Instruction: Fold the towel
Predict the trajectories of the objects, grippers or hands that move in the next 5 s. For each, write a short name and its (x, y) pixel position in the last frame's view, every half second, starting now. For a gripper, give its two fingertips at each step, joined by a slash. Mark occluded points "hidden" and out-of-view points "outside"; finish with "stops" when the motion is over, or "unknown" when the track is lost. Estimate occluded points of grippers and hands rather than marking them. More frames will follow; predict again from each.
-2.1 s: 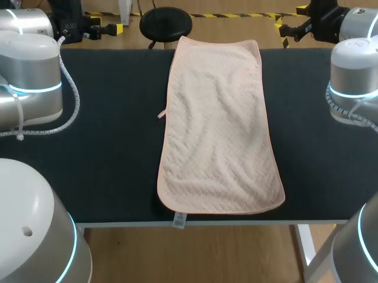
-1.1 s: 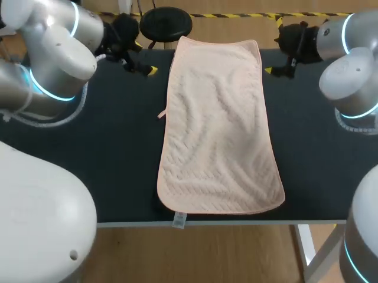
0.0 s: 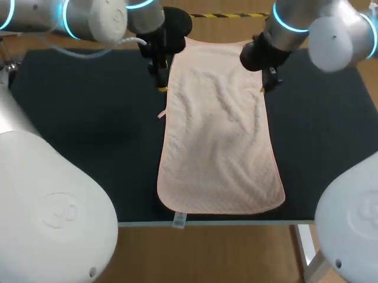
robot's left gripper: (166, 70)/(166, 90) (171, 75)/(171, 95) (174, 91)/(173, 110) (176, 94)/(176, 113) (178, 98)/(178, 116) (178, 101)/(178, 119) (178, 108)/(178, 113) (177, 106)/(177, 107) (173, 99)/(173, 99) (175, 103)/(175, 103) (176, 102)/(176, 102)
robot's right gripper: (261, 92)/(249, 69) (261, 98)/(257, 76) (262, 106)/(260, 83) (261, 112)/(259, 90) (260, 117)/(258, 96) (260, 121)/(257, 100) (260, 120)/(259, 106) (262, 106)/(262, 106) (263, 106)/(262, 100) (260, 123)/(257, 104) (261, 120)/(260, 110)

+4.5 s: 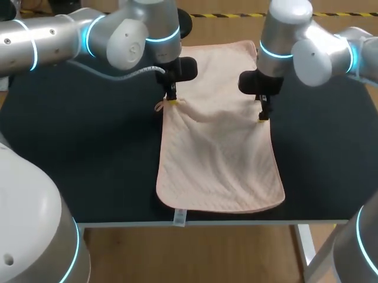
pink towel: (218, 128) (218, 127) (220, 121) (221, 116) (217, 86) (212, 52) (211, 39) (213, 60) (215, 68) (216, 85) (217, 104)
robot's left gripper: (175, 103)/(175, 103) (176, 102)/(176, 102) (176, 98)/(176, 98) (171, 71)/(171, 71) (161, 14)/(162, 14) outside outside (164, 20)/(165, 21) (163, 42)/(163, 43) (162, 56)/(162, 56) (161, 80)/(161, 81)
robot's right gripper: (260, 123)/(257, 104) (261, 120)/(260, 110) (262, 109)/(262, 108) (273, 73)/(273, 72) (272, 14)/(272, 13) outside outside (273, 30)/(273, 30) (279, 46)/(278, 45) (282, 60)/(281, 59) (282, 82)/(281, 81)

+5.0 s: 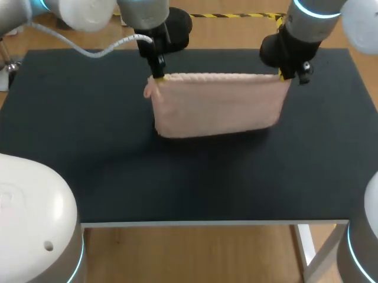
pink towel: (217, 104) (216, 113) (216, 121) stops
robot's left gripper: (161, 80)/(161, 81) (167, 101)/(167, 101) (164, 102)/(165, 103) (167, 95)/(169, 102) (159, 80)/(158, 98) (135, 79)/(139, 101) (134, 79)/(138, 101) (134, 86)/(132, 108) (135, 82)/(132, 103) stops
robot's right gripper: (282, 82)/(281, 81) (272, 97)/(272, 96) (264, 98)/(264, 98) (264, 101)/(261, 93) (271, 100)/(264, 79) (267, 99)/(257, 77) (266, 98)/(254, 77) (267, 88)/(257, 67) (267, 89)/(257, 67) (276, 84)/(275, 63) (288, 90)/(296, 73)

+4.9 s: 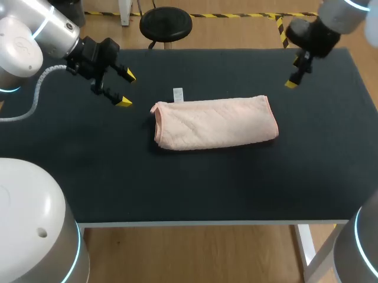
pink towel: (215, 123) (215, 123) (215, 123) (215, 123) (215, 123) (215, 123) (215, 123) (215, 123) (215, 123) (213, 120) (204, 116)
robot's right gripper: (287, 88)/(293, 70) (288, 97)/(301, 87) (280, 93)/(293, 95) (273, 105)/(286, 113) (264, 110)/(277, 117) (258, 114)/(273, 121) (257, 117)/(270, 124) (251, 117)/(263, 124) (245, 118)/(256, 125) (248, 116)/(251, 118) (223, 100)/(224, 100)

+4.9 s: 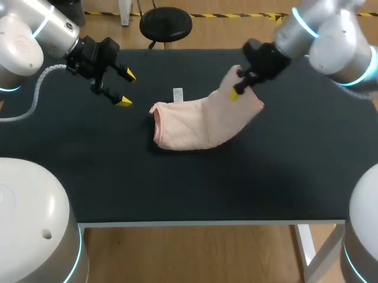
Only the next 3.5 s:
pink towel: (207, 116) (191, 120) (189, 120) stops
robot's right gripper: (232, 100)/(233, 100) (198, 107)/(200, 107) (176, 111)/(185, 110) (160, 118)/(171, 112) (180, 114)/(193, 110) (192, 117)/(196, 115) (175, 147)/(175, 147) (171, 127)/(171, 127)

